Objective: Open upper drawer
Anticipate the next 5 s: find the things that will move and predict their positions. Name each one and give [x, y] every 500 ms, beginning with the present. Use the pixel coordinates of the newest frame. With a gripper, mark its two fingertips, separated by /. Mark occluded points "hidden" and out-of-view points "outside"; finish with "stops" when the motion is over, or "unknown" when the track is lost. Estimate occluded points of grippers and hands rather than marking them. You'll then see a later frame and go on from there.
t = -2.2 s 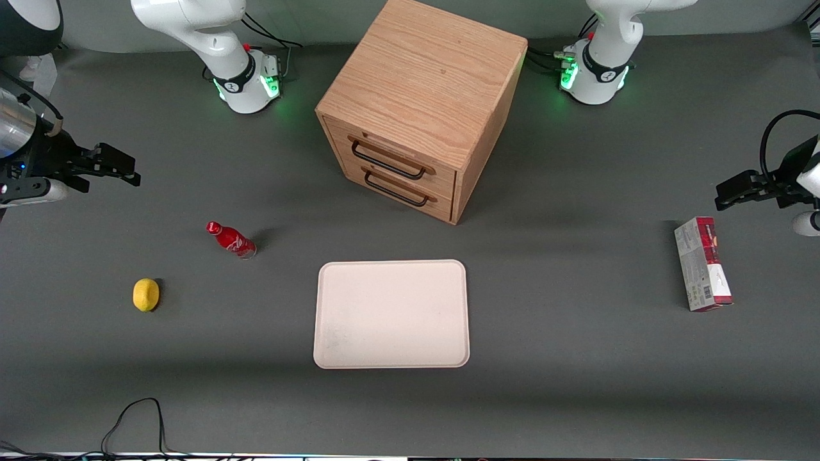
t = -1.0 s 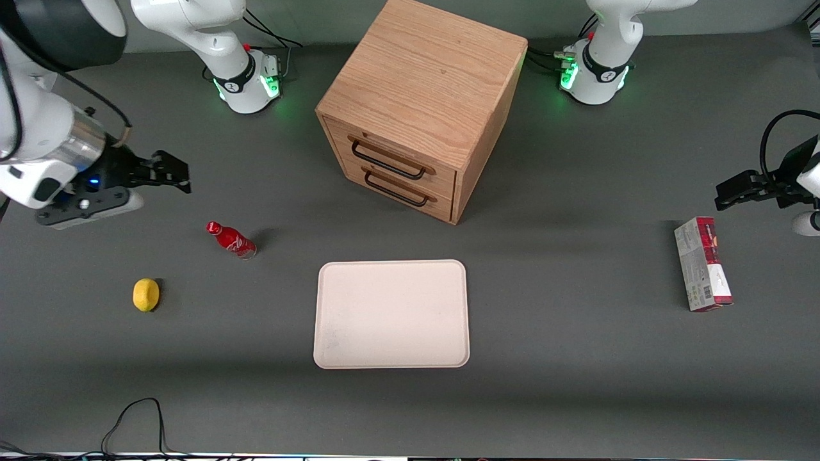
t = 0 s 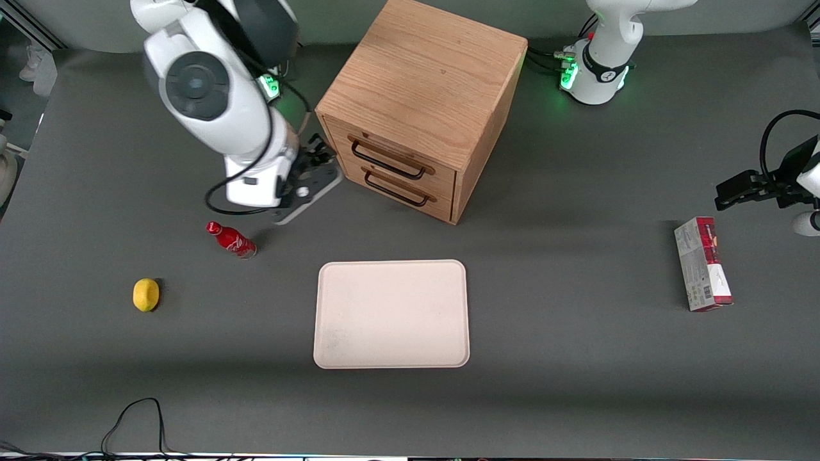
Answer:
upper wooden drawer with black handle: [416, 110] [416, 110] [416, 110] [416, 110] [416, 110] [416, 110] [416, 112] [413, 115] [411, 120] [406, 129] [401, 137]
gripper: [291, 197]/[328, 169] [319, 198]/[353, 167] [341, 197]/[369, 162] [360, 198]/[380, 161] [370, 197]/[388, 160] [374, 199]/[391, 162] [376, 202]/[391, 165] [374, 205]/[388, 168] [362, 216]/[378, 179] [355, 229]/[372, 192] [354, 236]/[371, 199]

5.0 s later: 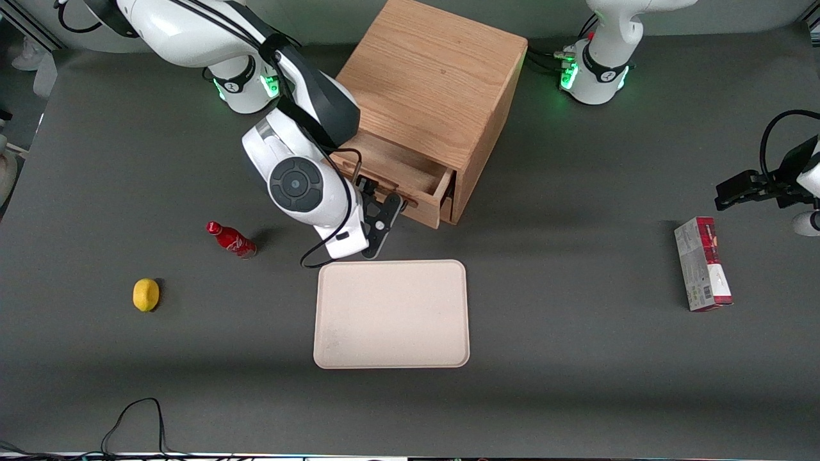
upper wooden drawer with black handle: [401, 137] [396, 146] [392, 155] [387, 164] [380, 175] [376, 184] [371, 193] [366, 200] [364, 205] stops
gripper: [354, 236]/[372, 199] [347, 249]/[365, 212] [342, 257]/[361, 220] [338, 265]/[358, 228] [333, 280]/[354, 243] [328, 289]/[350, 254] [321, 302]/[345, 266] [317, 309]/[341, 274] [312, 314]/[337, 279] [310, 313]/[335, 278] [307, 306]/[332, 271]

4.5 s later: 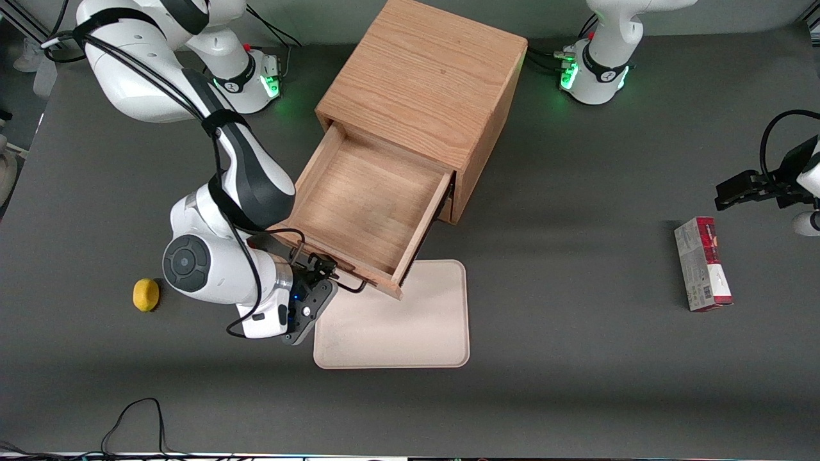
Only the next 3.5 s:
gripper: [310, 312]/[335, 278] [307, 306]/[332, 271] [303, 304]/[327, 269] [289, 301]/[315, 265] [250, 284]/[279, 247] [176, 251]/[213, 220] [137, 206]/[180, 189] [124, 201]/[165, 191]

